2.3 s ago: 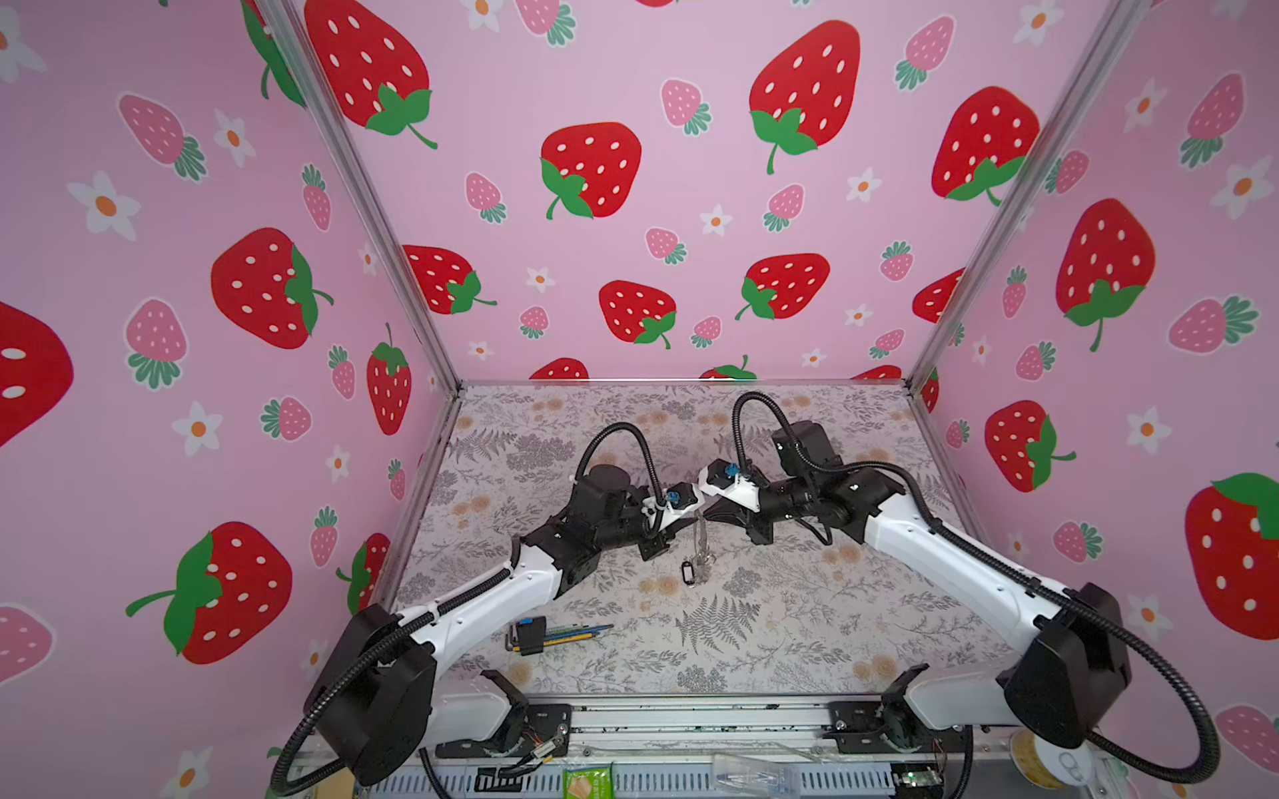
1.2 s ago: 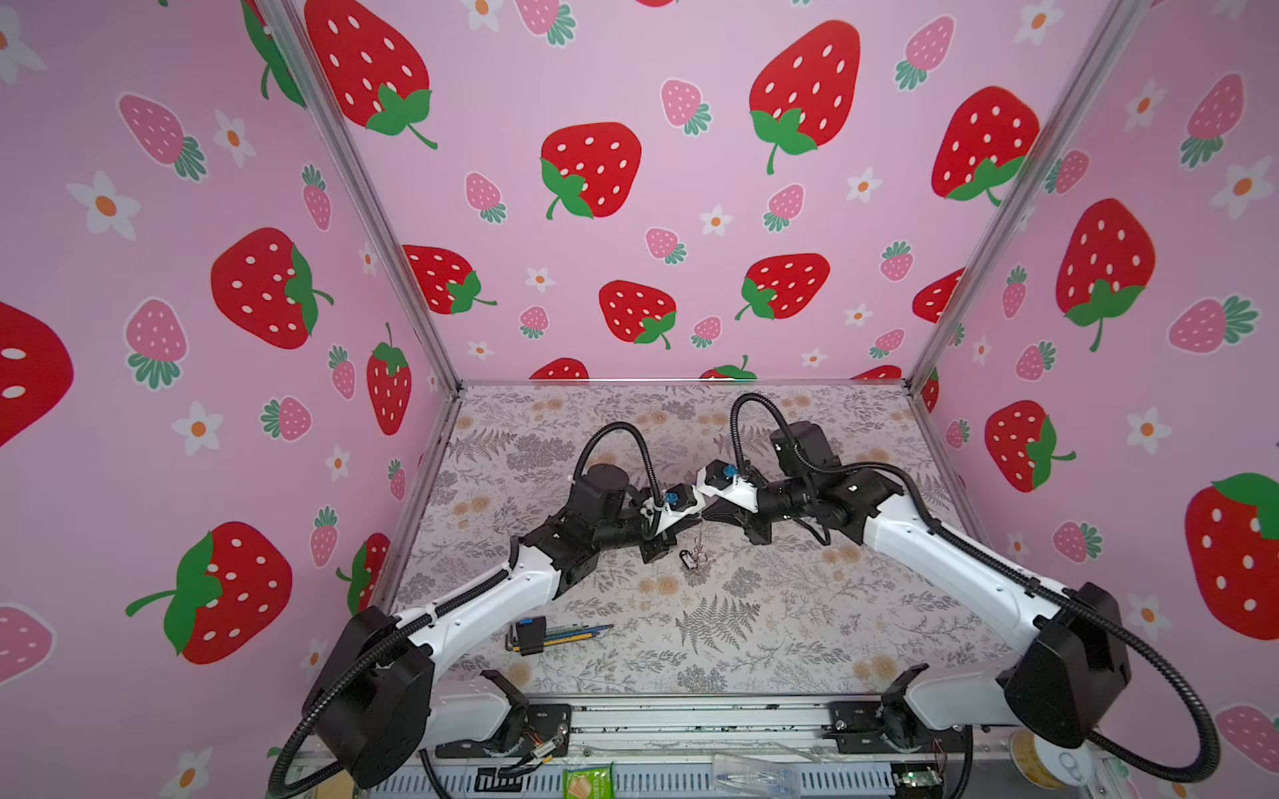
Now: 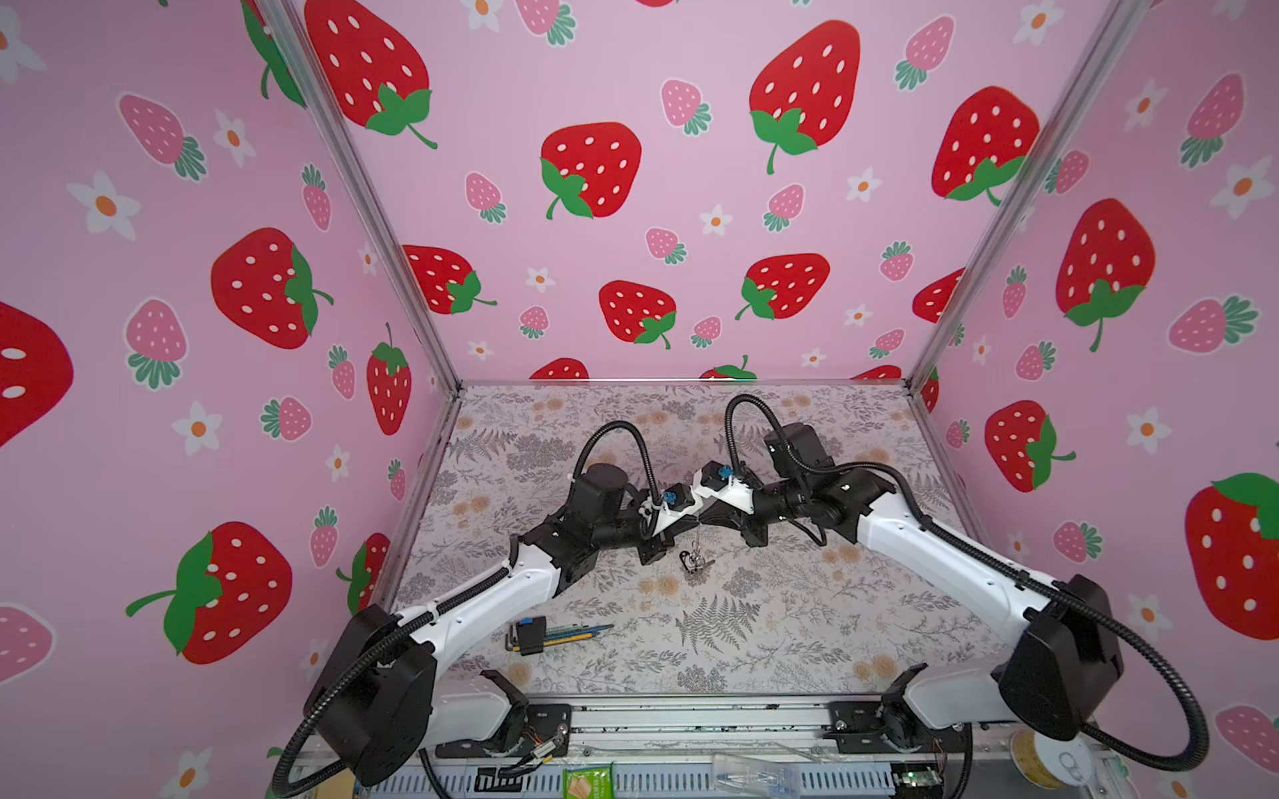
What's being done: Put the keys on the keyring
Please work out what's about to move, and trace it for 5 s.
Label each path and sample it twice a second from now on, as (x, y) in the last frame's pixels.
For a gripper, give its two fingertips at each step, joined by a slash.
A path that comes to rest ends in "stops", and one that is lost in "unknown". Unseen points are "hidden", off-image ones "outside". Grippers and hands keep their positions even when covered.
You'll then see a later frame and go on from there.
key with black tag: (690, 563) (691, 567) (693, 571) (696, 574) (703, 575) (704, 574) (702, 573) (700, 572) (703, 576) (705, 588) (705, 587)
robot's right gripper: (700, 519)/(700, 519) (699, 519)/(702, 507) (726, 514)/(730, 500) (730, 534)/(733, 521) (729, 530)/(732, 519) (727, 529)/(729, 523) (726, 528)/(726, 528) stops

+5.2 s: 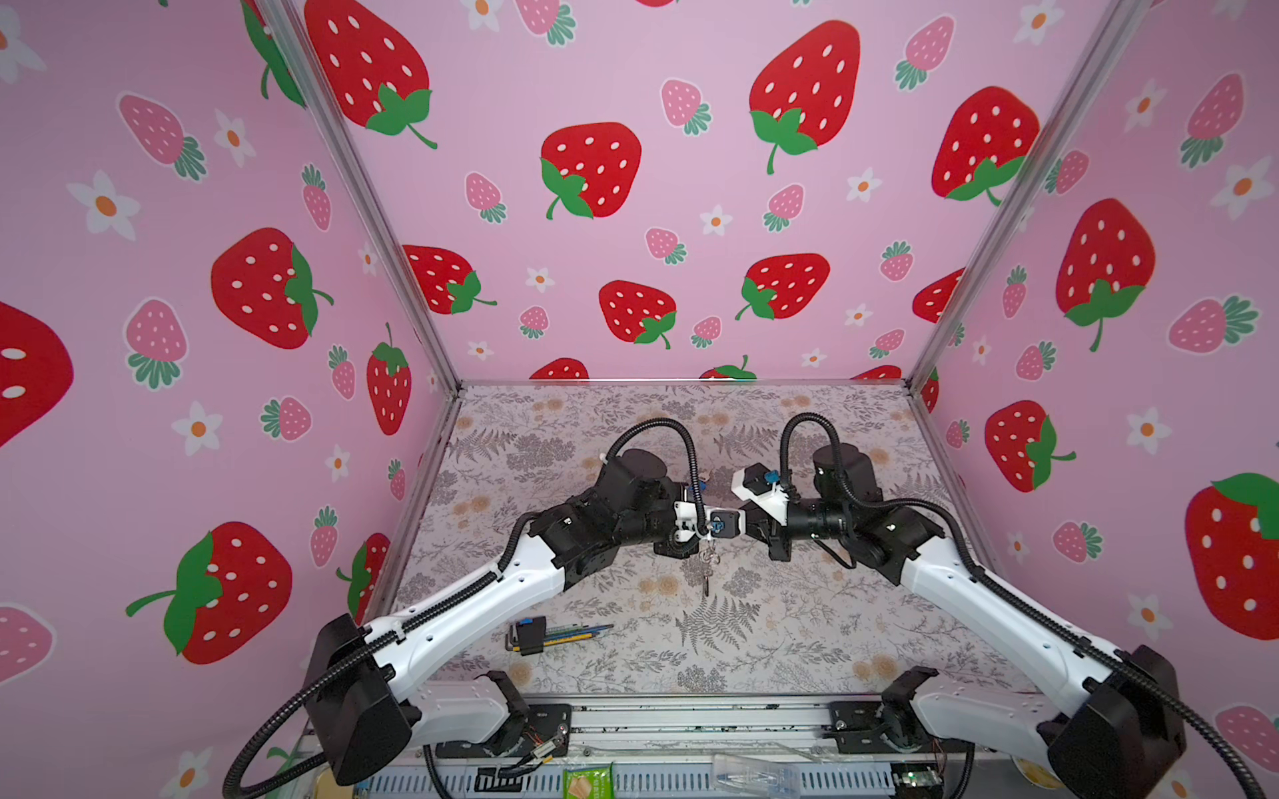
perforated metal keyring plate: (707, 555) (705, 527) (724, 534) (719, 534) (717, 533) (724, 538) (723, 538) (727, 528) (735, 529) (755, 526) (765, 515)
key with black tag: (705, 587) (705, 567) (720, 576) (707, 571) (703, 568) (724, 581) (720, 583) (720, 555) (727, 563) (738, 573) (749, 545)
robot's left gripper: (719, 512)/(719, 514) (707, 501)/(707, 501) (714, 501)/(714, 501) (720, 505)/(720, 506) (720, 506)/(720, 506) (720, 507)/(720, 508) (720, 508)/(720, 508) (697, 475)/(705, 500) (676, 456)/(695, 485) (665, 436)/(699, 457) (677, 454)/(701, 463)
robot's right gripper: (721, 522)/(721, 522) (734, 521)/(738, 508) (732, 513)/(735, 501) (729, 514)/(732, 503) (729, 516)/(731, 506) (730, 511)/(731, 503) (730, 508)/(730, 508) (737, 505)/(737, 505) (746, 505)/(746, 505) (761, 494)/(761, 494) (784, 486)/(784, 486)

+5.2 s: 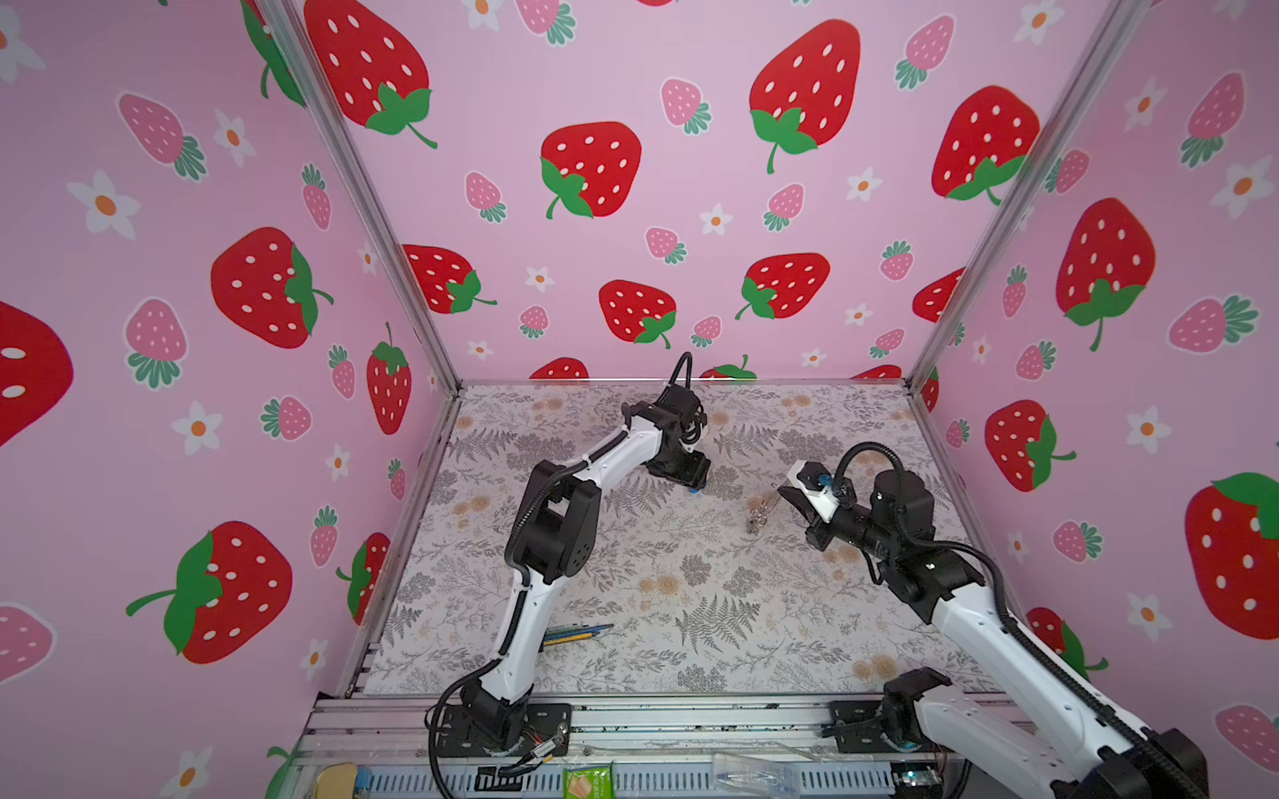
key with black tag: (753, 525) (744, 557) (747, 559) (752, 551) (747, 562) stops
key with blue tag: (697, 485) hidden hidden hidden hidden (652, 517) stops
robot's left gripper: (681, 471)/(707, 480) (685, 483)/(708, 491) (692, 482)/(705, 487) (688, 495)/(696, 499) (651, 501)/(663, 506) (649, 501)/(665, 506) (631, 498)/(648, 496) (646, 500)/(659, 488) (648, 507)/(657, 497) stops

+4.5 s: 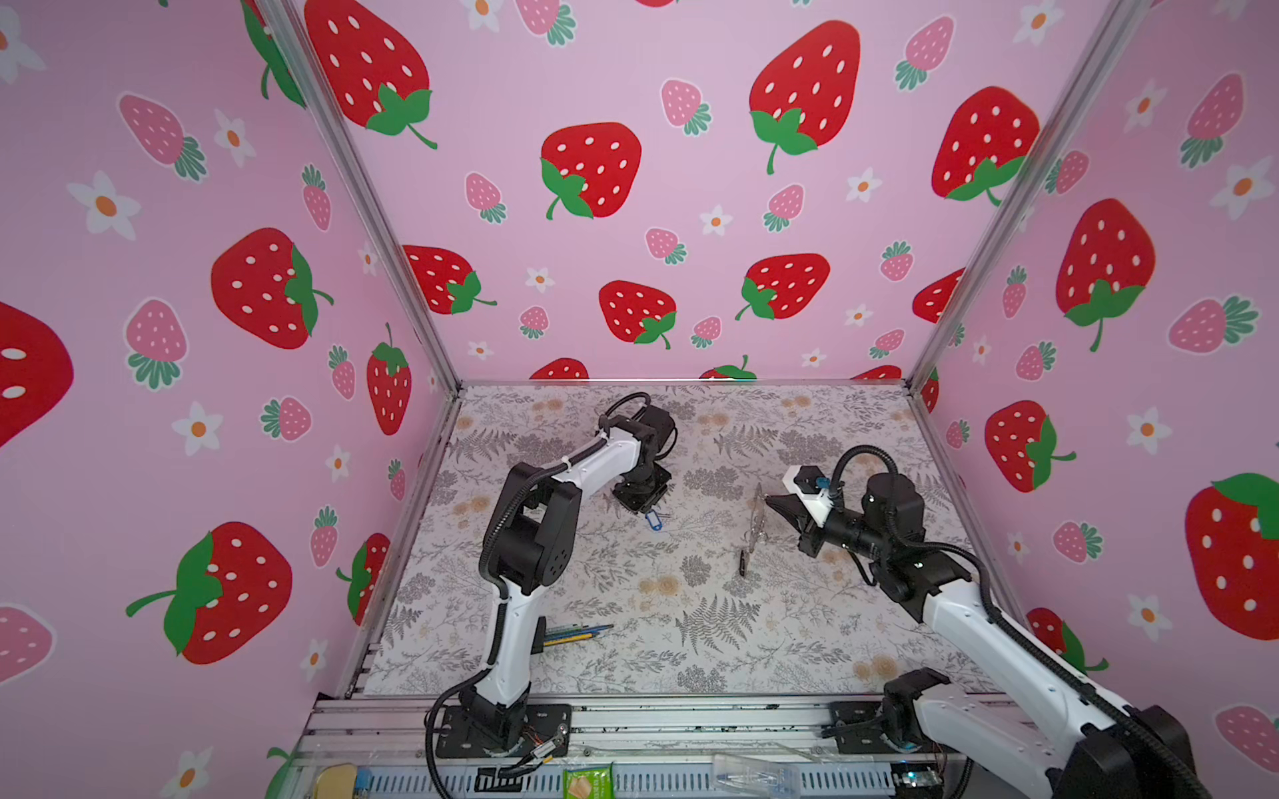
key with blue tag: (652, 517) (657, 521) (658, 521) (658, 521) (658, 521) (658, 521) (658, 521) (659, 509) (661, 494) (669, 488) (685, 495)
robot's left gripper: (650, 507)/(657, 499) (653, 510)/(657, 505) (653, 508)/(659, 502) (657, 507)/(663, 501) (657, 508)/(663, 502) (657, 508)/(661, 504) (657, 509)/(662, 505) (658, 510)/(659, 509) (659, 498)/(659, 498) (668, 472)/(668, 473) (688, 484)/(688, 485)

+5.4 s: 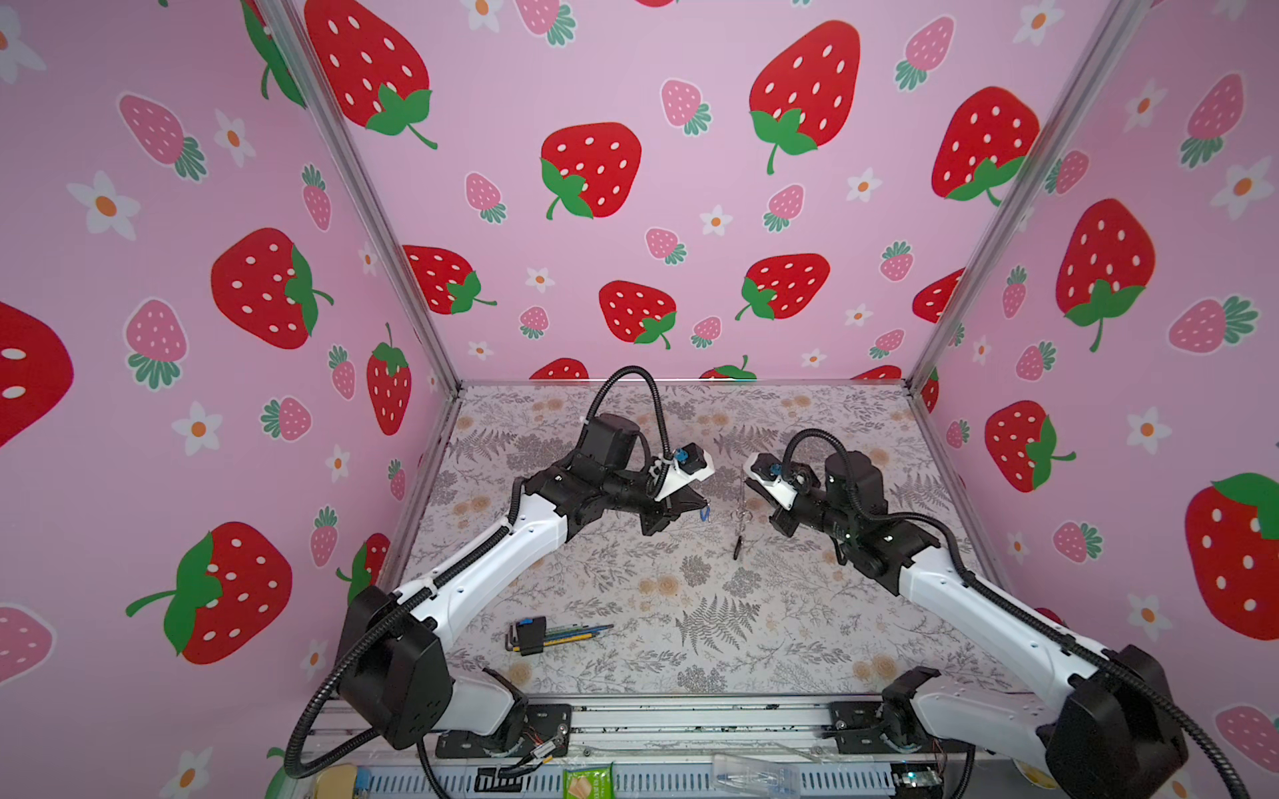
perforated metal keyring plate: (741, 511) (736, 517) (732, 523) (731, 525) (731, 525) (731, 525) (730, 525) (724, 526) stops
key with black tag: (737, 547) (715, 562) stops
robot's left gripper: (703, 502)/(703, 503) (727, 503)/(727, 503) (732, 503)/(732, 503) (730, 500)/(730, 500) (729, 498)/(729, 498) (729, 496)/(729, 496) (727, 493)/(727, 494) (708, 489)/(711, 497) (702, 492)/(706, 511) (711, 493)/(714, 512) (720, 483)/(730, 513)
robot's right gripper: (746, 481)/(747, 481) (742, 492)/(742, 492) (738, 497)/(738, 496) (738, 499)/(738, 499) (739, 499)/(739, 499) (740, 497)/(741, 497) (741, 495)/(741, 495) (733, 500)/(733, 500) stops

